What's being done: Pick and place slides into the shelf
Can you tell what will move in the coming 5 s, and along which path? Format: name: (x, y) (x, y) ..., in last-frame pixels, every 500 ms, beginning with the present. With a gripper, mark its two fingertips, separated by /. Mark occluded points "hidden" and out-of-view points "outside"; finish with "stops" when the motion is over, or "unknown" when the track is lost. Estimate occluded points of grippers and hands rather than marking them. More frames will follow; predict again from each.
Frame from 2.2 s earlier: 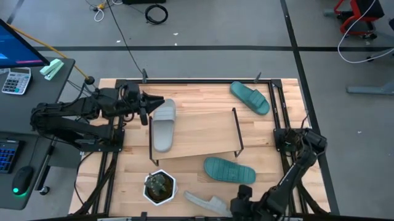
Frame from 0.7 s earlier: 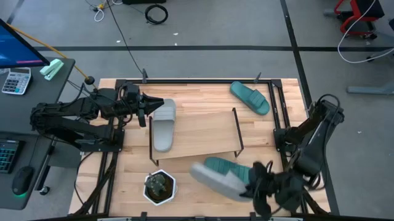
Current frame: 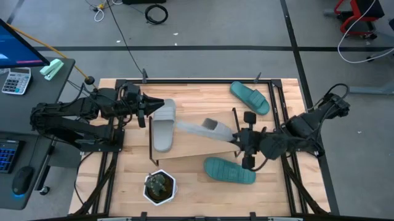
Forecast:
grey slide sandal: (207, 131) (200, 118) (193, 102) (193, 100) (194, 99) (192, 94) (193, 97) (193, 96) (191, 83) (187, 87) (183, 95)
robot's left gripper: (164, 101)/(165, 104) (164, 109)/(163, 112) (164, 96)/(163, 98) (169, 97)/(169, 93) (178, 107)/(179, 100) (178, 111)/(177, 105) (181, 109)/(180, 106) (181, 104)/(181, 103) (182, 94)/(181, 93) (180, 99)/(180, 97) (175, 107)/(175, 106)
robot's right gripper: (227, 140)/(227, 137) (220, 118)/(220, 116) (212, 100)/(211, 98) (212, 96)/(211, 94) (213, 95)/(212, 93) (212, 89)/(211, 87) (211, 92)/(210, 90) (211, 92)/(210, 88) (216, 82)/(215, 70) (224, 66)/(230, 52) (207, 83)/(210, 78)

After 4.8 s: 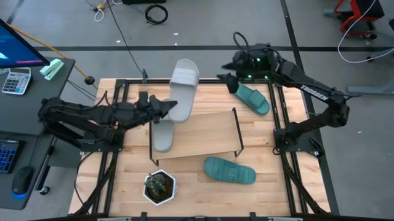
grey slide sandal: (183, 91) (183, 101) (184, 104) (185, 106) (186, 106) (187, 104) (188, 102) (188, 101) (189, 106) (186, 118) (185, 120)
robot's left gripper: (177, 103)/(177, 102) (177, 114)/(178, 112) (179, 119)/(180, 118) (180, 118)/(181, 117) (180, 118)/(181, 117) (180, 118)/(181, 117) (180, 119)/(182, 117) (165, 109)/(168, 108) (151, 99)/(153, 99) stops
robot's right gripper: (216, 77)/(221, 68) (199, 82)/(201, 81) (197, 81)/(198, 83) (190, 83)/(191, 85) (184, 82)/(185, 83) (184, 81)/(184, 81) (184, 79)/(184, 79) (188, 76)/(188, 76) (187, 83)/(187, 83) (182, 95)/(183, 95) (182, 97)/(182, 97)

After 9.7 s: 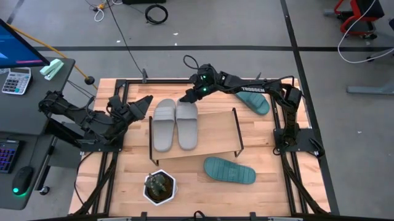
robot's left gripper: (149, 97)/(152, 96) (149, 97)/(152, 96) (149, 95)/(152, 94) (150, 91)/(153, 90) (151, 87)/(155, 86) stops
robot's right gripper: (180, 100)/(184, 98) (183, 94)/(187, 93) (213, 80)/(219, 78) (240, 92)/(247, 93) (260, 100)/(266, 104) (260, 100)/(266, 105) (255, 100)/(261, 105) (253, 100)/(259, 104) (254, 102)/(255, 102) (257, 101)/(258, 102) (260, 108)/(268, 113)

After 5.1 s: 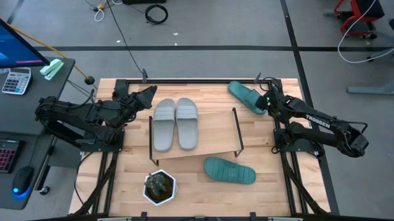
green slide sandal: (247, 97) (247, 97) (246, 96) (245, 79) (236, 52) (224, 69) (212, 86) (212, 99) (211, 106) (208, 101) (206, 92)
robot's left gripper: (153, 87)/(157, 86) (153, 87)/(157, 86) (153, 86)/(156, 85) (153, 84)/(156, 84) (153, 84)/(156, 83) (156, 87)/(159, 87) (158, 89)/(161, 89) (167, 94)/(169, 94) (187, 114)/(187, 113) (192, 119)/(192, 119) (191, 110)/(192, 110)
robot's right gripper: (261, 108)/(270, 113) (258, 108)/(263, 114) (259, 108)/(260, 109) (260, 83)/(260, 84) (259, 58)/(260, 58) (244, 64)/(244, 64) (233, 69)/(233, 69) (230, 80)/(230, 79) (229, 84)/(228, 84) (227, 81)/(227, 81) (225, 74)/(225, 73)

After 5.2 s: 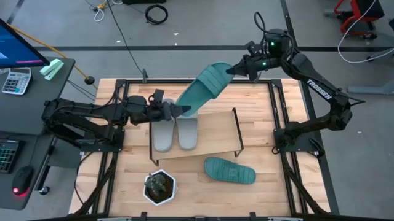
green slide sandal: (206, 88) (203, 81) (198, 70) (192, 102) (195, 110) (205, 119) (217, 130) (220, 127) (221, 126) stops
robot's left gripper: (190, 108)/(191, 108) (188, 97)/(189, 97) (183, 88)/(184, 88) (172, 107)/(171, 108) (174, 109)/(174, 110) (185, 110)/(185, 112) (199, 118)/(198, 120) (203, 116)/(203, 118) stops
robot's right gripper: (226, 71)/(226, 70) (225, 66)/(225, 66) (228, 68)/(227, 66) (249, 65)/(247, 61) (246, 80)/(242, 78) (247, 82)/(243, 80) (248, 91)/(244, 90) (242, 115)/(239, 112) (221, 117)/(220, 110) (205, 110)/(205, 104) (202, 108)/(202, 106)

